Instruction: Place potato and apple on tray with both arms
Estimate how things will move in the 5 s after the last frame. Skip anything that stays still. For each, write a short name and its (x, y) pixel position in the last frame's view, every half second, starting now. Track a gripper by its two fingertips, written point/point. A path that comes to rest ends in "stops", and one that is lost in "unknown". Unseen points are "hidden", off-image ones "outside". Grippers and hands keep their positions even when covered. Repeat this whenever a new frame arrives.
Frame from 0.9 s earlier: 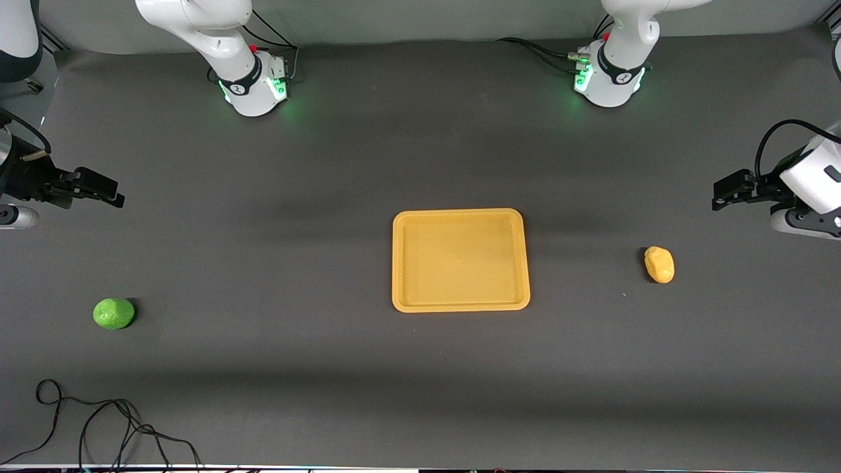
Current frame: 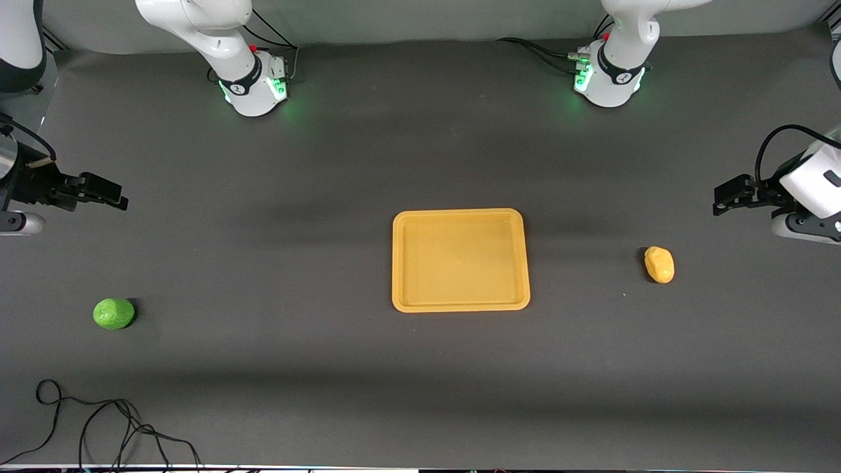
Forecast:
green apple: (113, 313) (113, 313) (113, 313) (113, 313) (113, 313) (113, 313) (113, 313) (84, 296) (71, 271) (150, 245) (206, 239)
yellow potato: (660, 264) (660, 264) (660, 264) (660, 264) (663, 265) (641, 276) (556, 269) hidden hidden hidden (507, 258)
robot's left gripper: (717, 210)/(771, 218) (704, 232)/(753, 238) (673, 245)/(711, 251) (653, 252)/(686, 256) (654, 261)/(676, 263) (640, 272)/(661, 272) (544, 268)/(566, 265) (496, 251)/(517, 250) (498, 254)/(519, 252) (495, 256)/(530, 254) (586, 263)/(628, 260)
robot's right gripper: (77, 205)/(124, 205) (29, 239)/(76, 236) outside/(39, 256) (44, 297)/(84, 294) (79, 309)/(114, 307) (91, 308)/(124, 307) (103, 309)/(126, 308) (86, 314)/(110, 311) (52, 265)/(81, 260) (139, 238)/(169, 236) (188, 233)/(218, 231)

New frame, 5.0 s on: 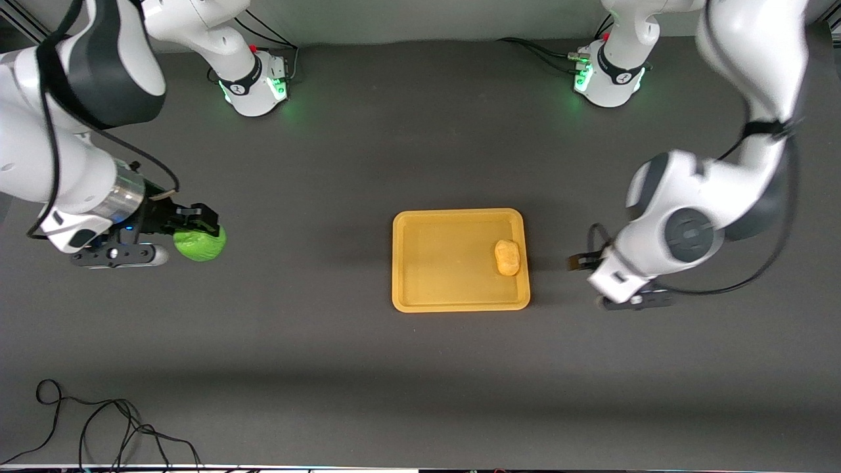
green apple: (198, 239) (284, 240) (369, 240) (455, 240) (455, 255) stops
robot's left gripper: (576, 266)/(617, 263) (663, 242)/(713, 244) (715, 222)/(767, 226) (720, 221)/(773, 225) (719, 208)/(773, 213) (720, 202)/(775, 207) (712, 202)/(765, 208) (709, 203)/(762, 209) (712, 208)/(765, 214) stops
robot's right gripper: (184, 233)/(214, 231) (299, 226)/(331, 229) (428, 213)/(457, 217) (446, 235)/(471, 239) (444, 251)/(467, 254) (440, 253)/(465, 257) (430, 233)/(470, 238) (324, 198)/(373, 206) (167, 200)/(214, 206) (74, 205)/(118, 210) (65, 206)/(111, 210)

